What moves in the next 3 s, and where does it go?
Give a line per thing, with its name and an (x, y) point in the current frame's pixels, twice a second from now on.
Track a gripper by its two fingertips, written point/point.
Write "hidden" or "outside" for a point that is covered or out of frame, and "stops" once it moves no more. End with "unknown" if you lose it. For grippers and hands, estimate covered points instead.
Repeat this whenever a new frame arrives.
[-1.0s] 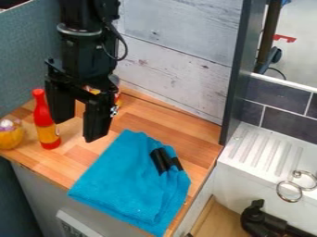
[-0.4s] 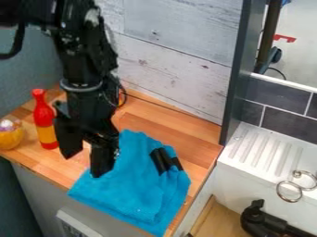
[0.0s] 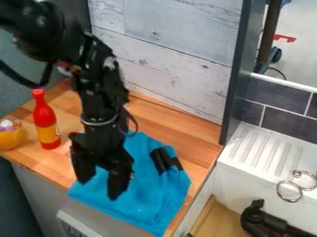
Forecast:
blue folded cloth: (135, 181) (135, 181) (146, 166) (155, 149) (150, 143) (144, 137) (140, 134)
black robot gripper: (86, 182)/(115, 198) (102, 187)/(132, 201) (119, 172)/(148, 184) (130, 154)/(158, 163) (121, 141)/(149, 150) (113, 128)/(139, 136) (107, 120)/(134, 128)

